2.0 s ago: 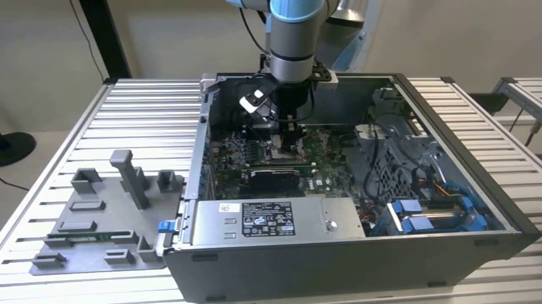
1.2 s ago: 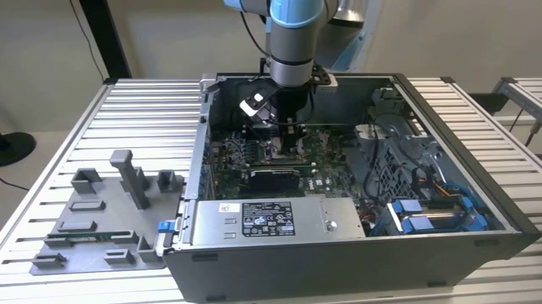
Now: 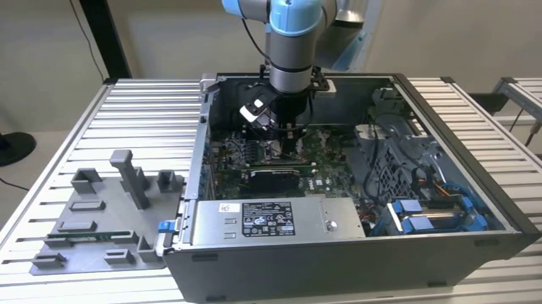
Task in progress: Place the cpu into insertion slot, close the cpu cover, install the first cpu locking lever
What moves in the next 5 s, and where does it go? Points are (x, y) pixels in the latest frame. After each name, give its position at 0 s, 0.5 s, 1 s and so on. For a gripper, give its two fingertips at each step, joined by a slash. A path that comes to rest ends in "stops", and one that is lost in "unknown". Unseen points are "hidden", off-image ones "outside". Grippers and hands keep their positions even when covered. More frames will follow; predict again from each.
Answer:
gripper: (283, 150)/(283, 150) (283, 151)/(283, 151) (283, 151)/(283, 151) (283, 152)/(283, 152) (283, 152)/(283, 152) (283, 152)/(283, 152) (283, 152)/(283, 152) (286, 162)/(282, 135) (286, 161)/(282, 134) (287, 153)/(282, 127) (288, 145)/(283, 119)

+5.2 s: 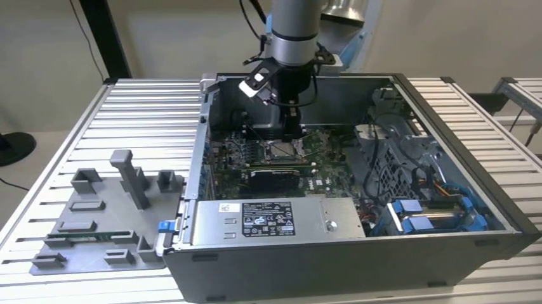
gripper: (288, 142)/(283, 116) (289, 138)/(284, 111) (286, 128)/(286, 128) (286, 128)/(286, 128) (286, 128)/(286, 128) (286, 127)/(286, 127) (291, 127)/(291, 127) (300, 127)/(300, 127) (310, 127)/(310, 127) (319, 128)/(319, 128) (329, 128)/(329, 128)

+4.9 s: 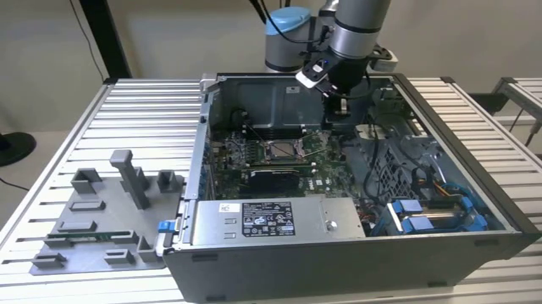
gripper: (327, 128)/(327, 128) (335, 130)/(335, 130) (337, 132)/(337, 132) (338, 135)/(338, 135) (337, 139)/(337, 139) (336, 142)/(336, 142) (335, 144)/(335, 144) (332, 146)/(332, 146) (330, 145)/(330, 145) (328, 143)/(328, 143) (325, 140)/(325, 140)

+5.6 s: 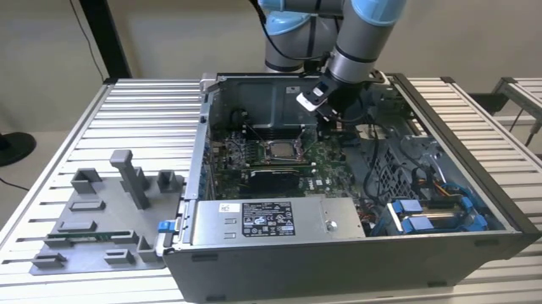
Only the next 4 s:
metal CPU cover frame: (307, 139) (300, 142) (293, 145) (287, 148) (283, 150) stops
gripper: (319, 139)/(319, 139) (310, 140)/(310, 140) (300, 140)/(300, 140) (292, 140)/(292, 140) (291, 139)/(291, 139) (288, 138)/(288, 138) (283, 138)/(283, 138) (276, 138)/(276, 138) (272, 137)/(272, 137)

